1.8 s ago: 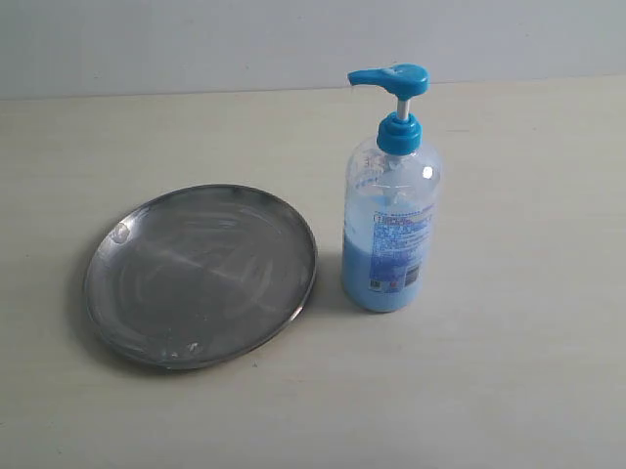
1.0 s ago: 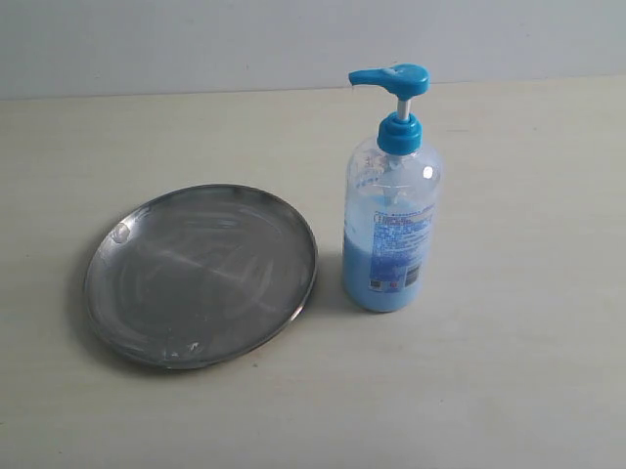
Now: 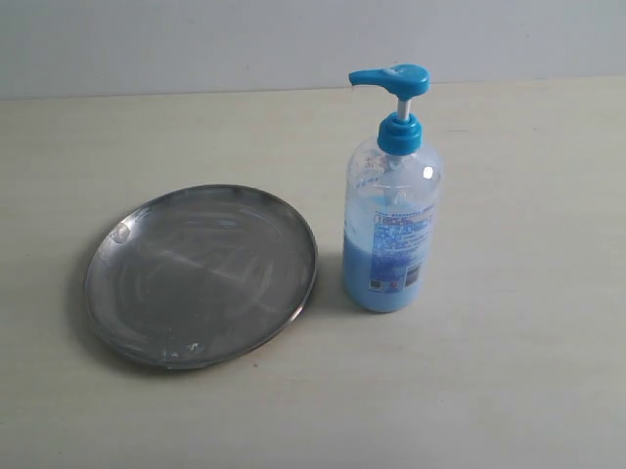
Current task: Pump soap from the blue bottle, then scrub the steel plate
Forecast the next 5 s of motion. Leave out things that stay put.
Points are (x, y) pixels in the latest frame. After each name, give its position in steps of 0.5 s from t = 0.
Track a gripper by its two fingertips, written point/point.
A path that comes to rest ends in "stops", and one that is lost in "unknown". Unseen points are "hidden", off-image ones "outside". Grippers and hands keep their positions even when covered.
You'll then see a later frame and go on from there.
robot's right gripper: outside outside outside outside outside outside outside (550, 136)/(550, 136) (486, 184)/(486, 184) (488, 215)/(489, 215) (506, 228)/(507, 228)

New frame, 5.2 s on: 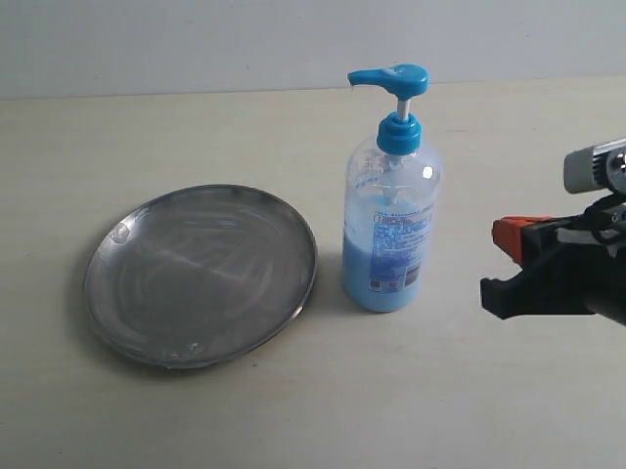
robot's right gripper: (498, 235)/(498, 235) (502, 252)/(502, 252) (482, 256)/(482, 256) (387, 295)/(466, 232) (365, 274)/(452, 224) (355, 247)/(464, 220) (354, 238)/(463, 218) (355, 227)/(465, 210) (346, 208)/(455, 192) (347, 198)/(451, 187) (346, 197)/(434, 185)

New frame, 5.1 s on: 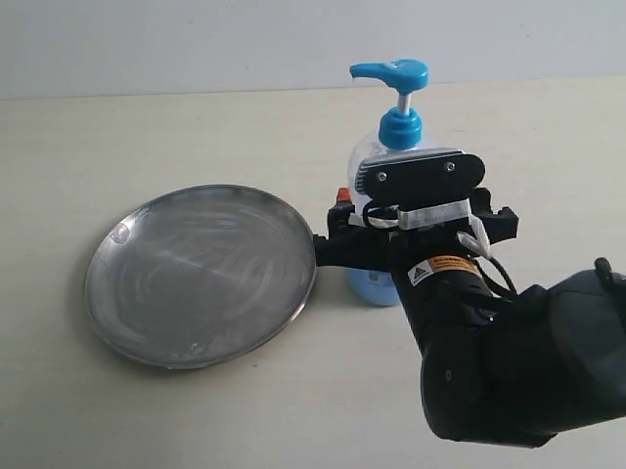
blue soap pump bottle: (393, 203) (374, 208) (360, 209) (347, 210) (337, 212) stops
robot's right gripper: (345, 197)/(432, 184) (326, 213)/(409, 178) (308, 218)/(383, 170) (307, 229)/(385, 180) (297, 219)/(372, 171) (292, 223)/(367, 175) stops

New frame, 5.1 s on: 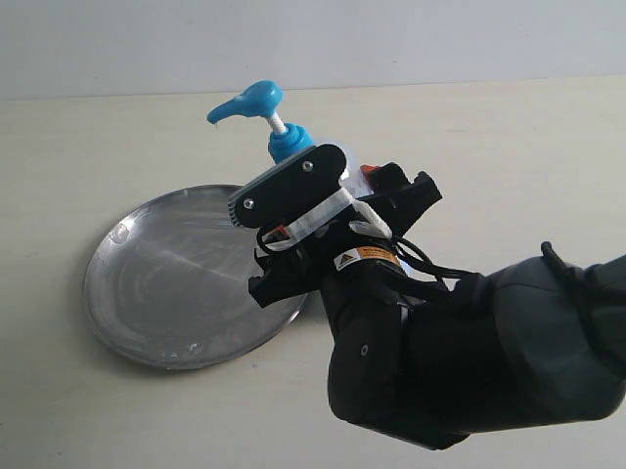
robot's left gripper: outside outside outside outside outside outside (48, 143)/(49, 143) (113, 62)/(114, 62) (184, 24)/(185, 24) (215, 33)/(215, 33) (238, 55)/(239, 55)

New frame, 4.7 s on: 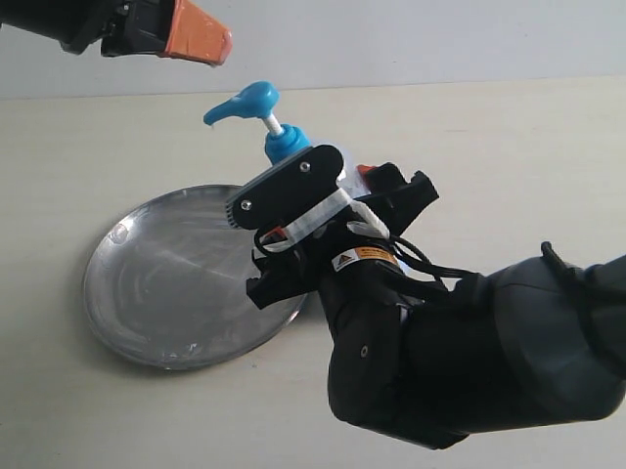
robot's left gripper: (227, 46)/(228, 46) (243, 72)/(244, 72) (249, 82)/(250, 82) (251, 83)/(251, 83) (257, 84)/(257, 84) (257, 90)/(257, 90) (264, 91)/(265, 92) (271, 98)/(272, 98) (267, 110)/(268, 110) (263, 113)/(264, 113) (272, 116)/(273, 116)

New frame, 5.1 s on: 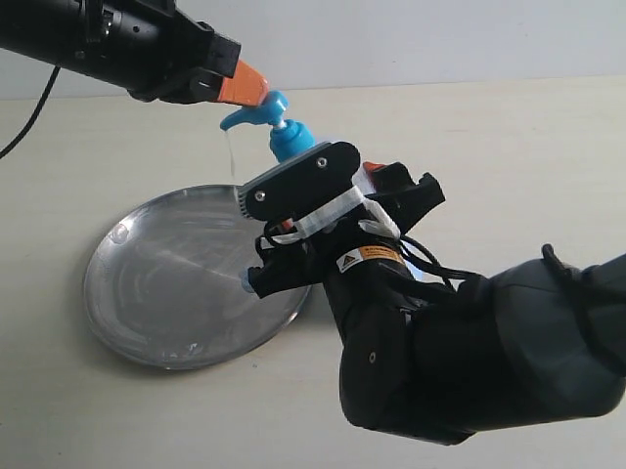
blue soap pump bottle: (339, 208) (338, 208) (329, 198) (344, 196) (385, 201) (426, 217) (446, 226) (452, 229) (455, 230) (459, 231) (462, 231)
robot's left gripper: (273, 118)/(273, 118) (268, 105)/(268, 105) (255, 52)/(256, 52) outside outside outside (36, 33)/(37, 33) (46, 31)/(48, 32) stops
robot's right gripper: (279, 214)/(359, 171) (281, 212)/(361, 168) (276, 201)/(357, 157) (288, 200)/(372, 161) (346, 184)/(440, 162) (371, 206)/(461, 183) (391, 212)/(483, 190) (401, 219)/(494, 199) (405, 219)/(498, 199) (405, 205)/(513, 183) (408, 188)/(521, 166)

